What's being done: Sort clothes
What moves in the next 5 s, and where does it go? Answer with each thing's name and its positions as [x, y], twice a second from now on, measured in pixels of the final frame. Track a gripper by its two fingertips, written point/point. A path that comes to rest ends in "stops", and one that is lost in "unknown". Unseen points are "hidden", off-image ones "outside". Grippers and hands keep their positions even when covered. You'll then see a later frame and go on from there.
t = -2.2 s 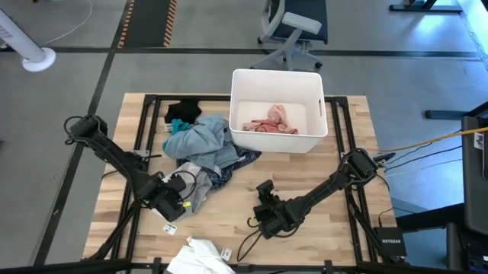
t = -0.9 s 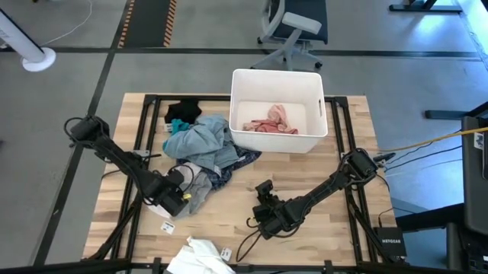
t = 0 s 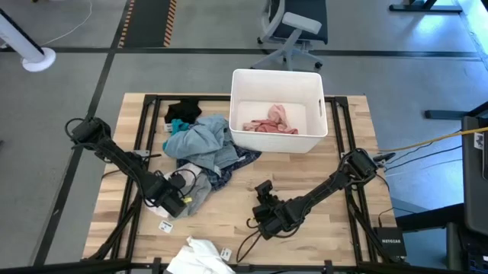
pale pink underwear: [172, 192] [185, 211] [202, 209] [213, 209] [215, 212] [216, 213] [220, 213] [223, 209] [225, 204] stops
robot's left gripper: [173, 194]/[173, 194] [183, 203]/[183, 203] [204, 199]/[204, 199] [211, 208]/[210, 209] [212, 211]/[212, 211] [213, 209]/[213, 210] [214, 207]/[214, 207] [218, 197]/[218, 198] [212, 203]/[212, 204] [207, 202]/[207, 203] [207, 202]/[207, 203]
robot's right gripper: [258, 197]/[255, 188] [261, 198]/[257, 189] [267, 197]/[263, 186] [255, 211]/[248, 201] [236, 206]/[229, 196] [241, 221]/[232, 212] [251, 226]/[242, 217] [263, 226]/[253, 217] [262, 202]/[255, 193] [246, 201]/[241, 191] [240, 206]/[233, 197]

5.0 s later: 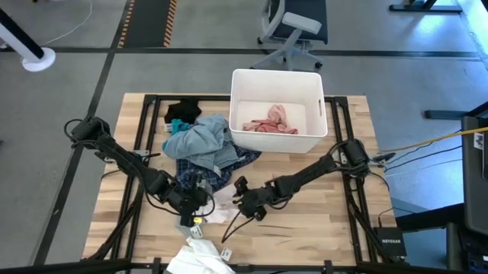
pale pink underwear: [223, 204] [224, 200] [234, 202] [248, 196] [253, 203] [253, 210] [253, 210] [252, 208] [252, 207] [250, 200] [249, 195]
robot's left gripper: [207, 202]/[207, 203] [210, 204]/[210, 204] [224, 201]/[224, 202] [240, 186]/[240, 187] [245, 202]/[244, 204] [231, 196]/[229, 205] [238, 225]/[233, 235] [231, 197]/[230, 206] [234, 202]/[232, 212] [225, 203]/[224, 212] [224, 196]/[224, 205]
robot's right gripper: [240, 206]/[233, 197] [238, 186]/[237, 185] [261, 181]/[261, 181] [280, 190]/[279, 189] [282, 195]/[282, 193] [281, 196]/[280, 194] [279, 196]/[277, 187] [259, 212]/[256, 203] [244, 229]/[240, 220] [254, 218]/[249, 210] [277, 200]/[271, 192]

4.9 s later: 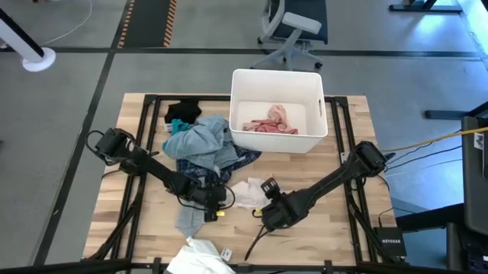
pale pink underwear: [249, 195] [247, 195] [247, 195] [255, 205] [256, 211] [253, 213] [252, 213] [252, 214] [245, 216] [240, 218] [239, 219]
robot's left gripper: [224, 196]/[224, 204] [229, 198]/[229, 207] [229, 189]/[229, 197] [226, 187]/[227, 196] [231, 191]/[231, 200] [234, 182]/[235, 191] [233, 188]/[233, 196] [231, 198]/[230, 198] [224, 212]/[224, 212] [212, 211]/[212, 212] [211, 211]/[211, 211]
robot's right gripper: [275, 201]/[270, 194] [249, 199]/[245, 191] [261, 198]/[257, 190] [287, 237]/[281, 228] [273, 225]/[268, 216] [272, 210]/[267, 202] [274, 209]/[270, 201] [275, 209]/[271, 201] [274, 193]/[271, 185] [257, 198]/[252, 190] [260, 199]/[255, 190]

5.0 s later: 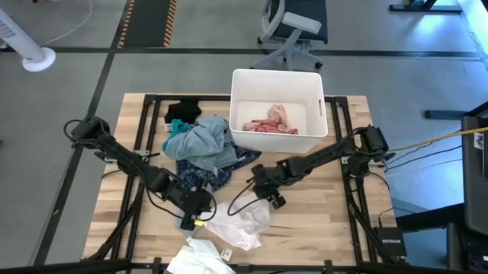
pale pink underwear: [239, 219] [239, 218] [245, 214] [254, 204] [263, 217] [267, 225] [264, 214] [268, 207] stops
robot's left gripper: [211, 211]/[211, 211] [210, 210]/[210, 210] [212, 205]/[212, 205] [229, 199]/[229, 199] [232, 205]/[232, 206] [229, 227]/[228, 228] [228, 193]/[228, 193] [224, 178]/[224, 182] [235, 186]/[234, 194] stops
robot's right gripper: [260, 199]/[255, 190] [263, 197]/[261, 192] [279, 189]/[279, 189] [290, 189]/[290, 189] [307, 214]/[306, 213] [315, 224]/[315, 223] [308, 198]/[308, 197] [308, 193]/[308, 188] [302, 193]/[302, 182] [288, 204]/[288, 193] [287, 203]/[284, 193]

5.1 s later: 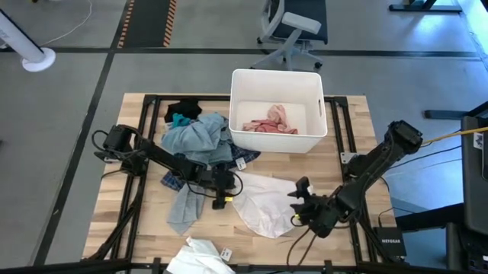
pale pink underwear: [269, 203] [270, 203] [269, 202] [268, 202] [262, 203] [253, 200] [251, 200] [249, 201] stops
robot's left gripper: [235, 188]/[234, 196] [236, 188]/[235, 196] [236, 188]/[235, 195] [236, 187]/[236, 195] [238, 187]/[238, 194] [238, 187]/[238, 194] [237, 185]/[236, 193] [233, 188]/[232, 196] [230, 183]/[230, 191] [230, 189]/[230, 197] [225, 189]/[223, 197]
robot's right gripper: [292, 206]/[288, 196] [313, 217]/[309, 207] [305, 206]/[300, 200] [302, 202]/[301, 201] [291, 197]/[290, 197] [263, 186]/[262, 186] [252, 181]/[252, 181] [252, 182]/[251, 181] [244, 182]/[240, 172] [259, 191]/[255, 180] [272, 197]/[269, 186]

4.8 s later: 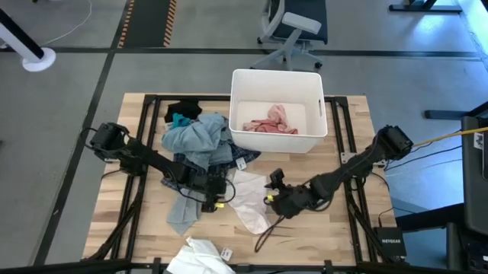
robot's left gripper: [225, 190]/[223, 198] [226, 191]/[222, 198] [229, 189]/[228, 190] [241, 175]/[241, 175] [242, 163]/[242, 164] [234, 166]/[232, 172] [223, 183]/[222, 192] [222, 190]/[221, 199] stops
robot's right gripper: [269, 197]/[265, 187] [273, 195]/[272, 184] [271, 193]/[271, 182] [271, 193]/[270, 182] [271, 193]/[270, 183] [268, 204]/[267, 193] [257, 221]/[254, 209] [245, 219]/[241, 208] [262, 213]/[257, 203] [270, 201]/[264, 196] [258, 196]/[252, 191]

